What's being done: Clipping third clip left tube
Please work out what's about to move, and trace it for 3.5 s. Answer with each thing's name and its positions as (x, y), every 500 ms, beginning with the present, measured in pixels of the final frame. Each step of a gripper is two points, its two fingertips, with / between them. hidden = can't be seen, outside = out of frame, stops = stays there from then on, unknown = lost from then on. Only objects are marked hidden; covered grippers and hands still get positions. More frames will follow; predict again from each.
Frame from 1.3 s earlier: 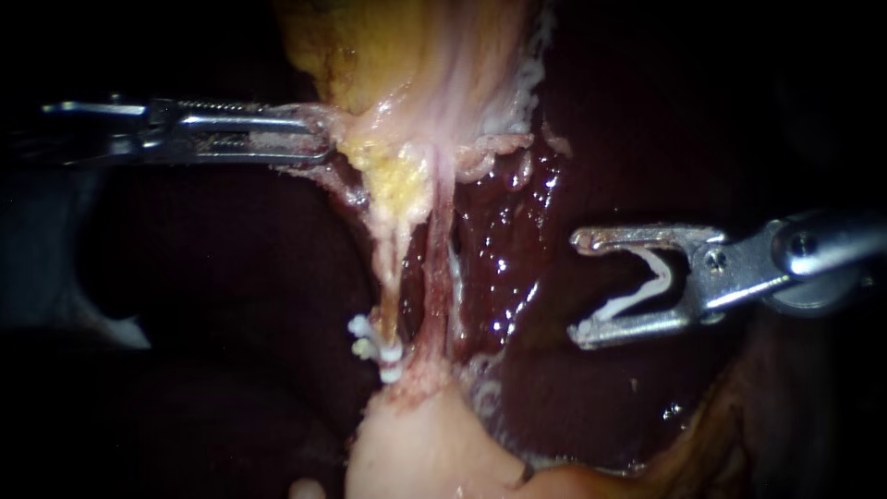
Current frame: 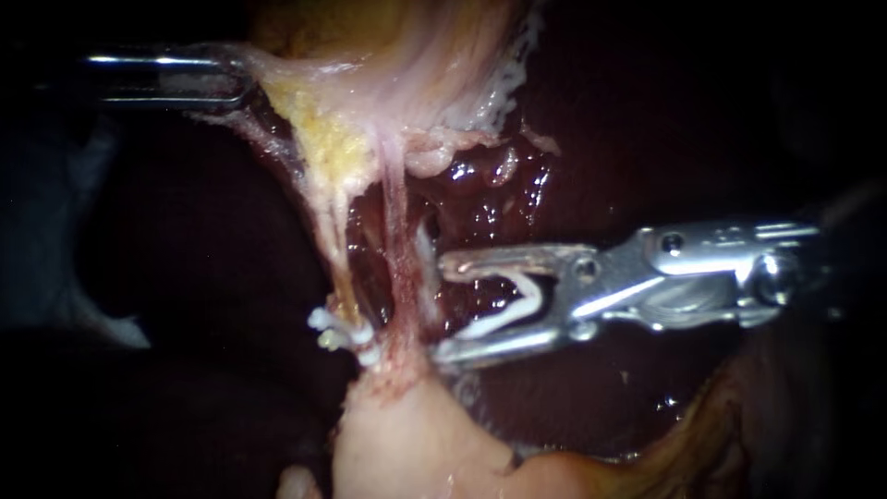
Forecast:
white surgical clip: (499, 299) (438, 272) (396, 264) (360, 261) (323, 258) (313, 252) (305, 248) hidden
right gripper: (442, 265)/(432, 356) (389, 235)/(379, 315) (349, 228)/(339, 303) (312, 226)/(301, 299) (274, 225)/(263, 295) (267, 226)/(250, 284) (260, 230)/(242, 271) (251, 243)/(249, 259)

